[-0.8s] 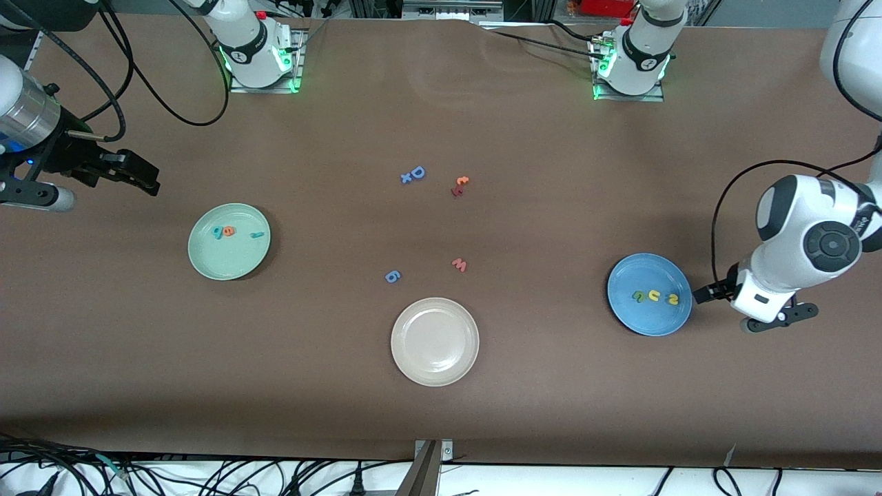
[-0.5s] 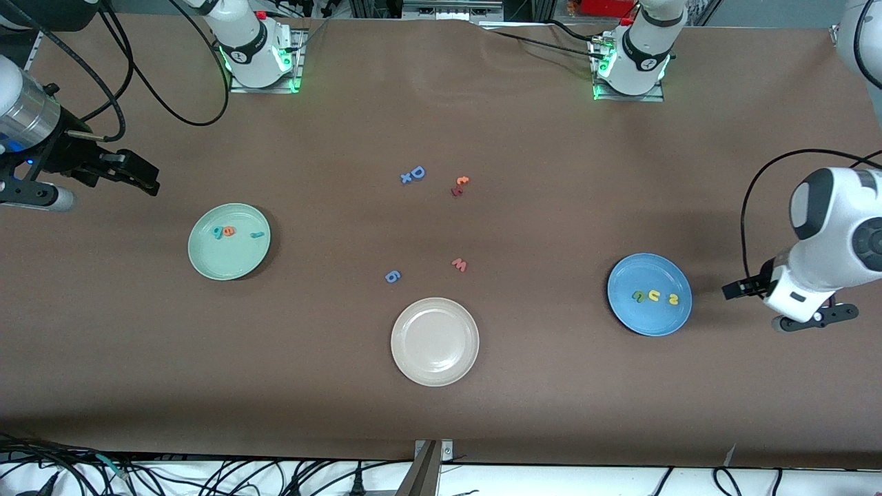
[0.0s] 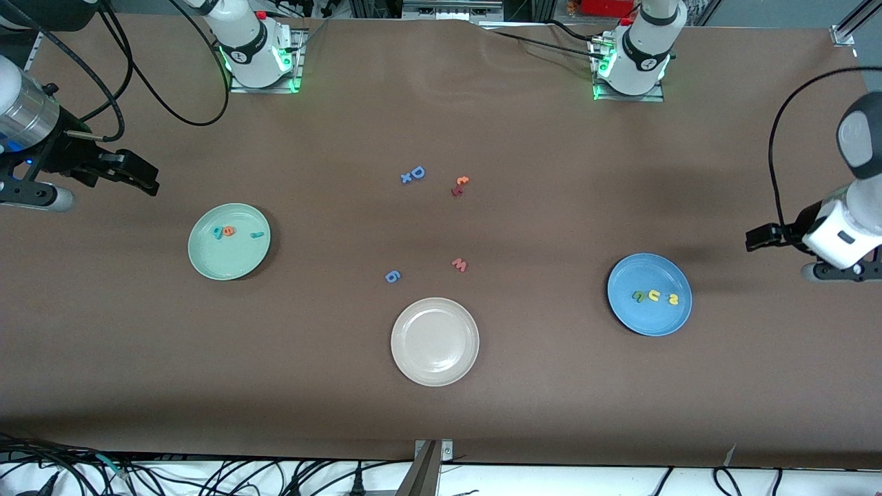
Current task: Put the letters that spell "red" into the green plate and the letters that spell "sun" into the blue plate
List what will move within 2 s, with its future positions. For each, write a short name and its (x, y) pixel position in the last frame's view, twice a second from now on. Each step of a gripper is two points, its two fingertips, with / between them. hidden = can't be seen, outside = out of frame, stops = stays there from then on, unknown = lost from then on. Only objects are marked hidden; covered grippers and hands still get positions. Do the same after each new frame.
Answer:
robot's left gripper: (745, 248)/(791, 247) (733, 206)/(783, 207) (751, 188)/(806, 189) (758, 190)/(813, 191) (753, 196)/(807, 197)
robot's right gripper: (98, 183)/(154, 190) (97, 185)/(152, 193) (89, 194)/(145, 203) stops

